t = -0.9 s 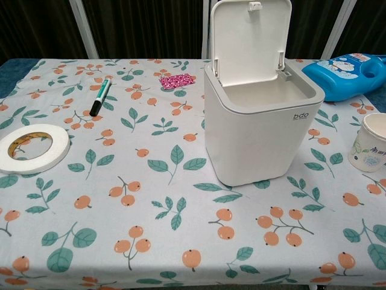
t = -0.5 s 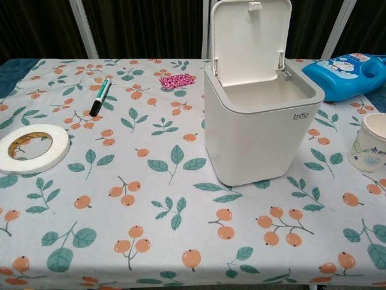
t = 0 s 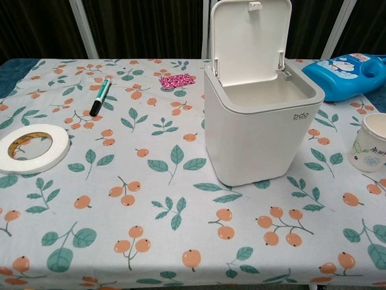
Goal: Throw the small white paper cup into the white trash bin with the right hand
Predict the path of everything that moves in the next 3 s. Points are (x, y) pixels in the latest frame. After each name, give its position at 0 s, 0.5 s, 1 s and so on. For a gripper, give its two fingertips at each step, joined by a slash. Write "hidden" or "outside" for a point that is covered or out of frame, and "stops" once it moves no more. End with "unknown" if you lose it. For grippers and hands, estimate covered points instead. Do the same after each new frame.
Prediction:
small white paper cup: (372, 143) (372, 142) (374, 137) (368, 51) (309, 26) hidden hidden
right gripper: outside (355, 101)/(384, 157) (363, 117)/(382, 145) (365, 33)/(383, 51) (309, 14)/(321, 32) (302, 18)/(310, 46) outside

